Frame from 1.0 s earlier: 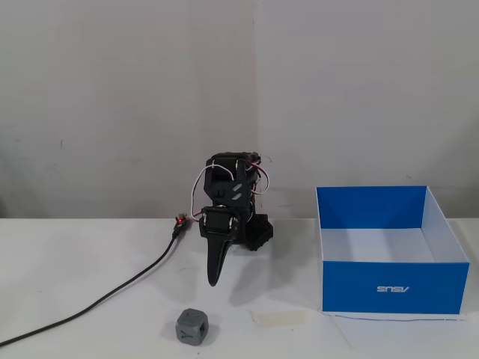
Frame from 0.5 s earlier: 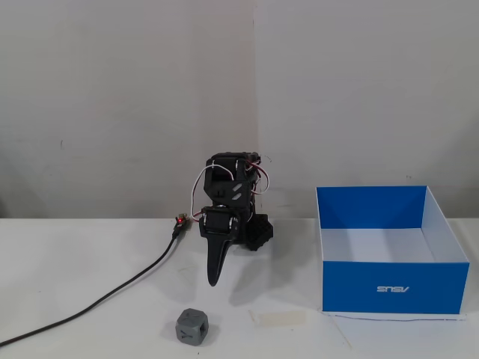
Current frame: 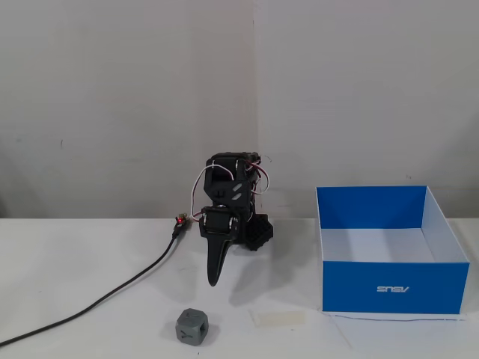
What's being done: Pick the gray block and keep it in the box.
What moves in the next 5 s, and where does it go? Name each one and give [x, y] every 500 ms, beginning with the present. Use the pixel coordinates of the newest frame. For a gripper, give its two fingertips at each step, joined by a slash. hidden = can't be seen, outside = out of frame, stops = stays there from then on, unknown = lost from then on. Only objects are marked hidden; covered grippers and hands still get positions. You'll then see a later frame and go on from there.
gripper: [216, 288]/[216, 288] [216, 288]/[216, 288] [216, 288]/[216, 288] [220, 288]/[220, 288] [216, 278]/[216, 278] [210, 271]/[210, 271] [203, 283]/[200, 284] [203, 302]/[185, 313] [204, 317]/[185, 332] [200, 325]/[182, 338] [201, 326]/[189, 336]

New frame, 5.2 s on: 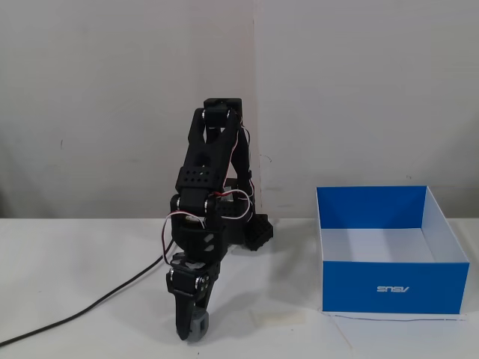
gray block: [193, 325] [212, 303] [280, 255] [343, 217] [378, 198] hidden hidden hidden hidden hidden hidden
gripper: [201, 326]/[189, 336] [210, 312]/[201, 320] [280, 271]/[283, 275] [355, 209]/[369, 207] [375, 213]/[394, 211] [366, 217]/[381, 216] [305, 237]/[305, 237] [206, 274]/[206, 274] [196, 281]/[196, 281] [213, 283]/[213, 283] [220, 288]/[220, 288]

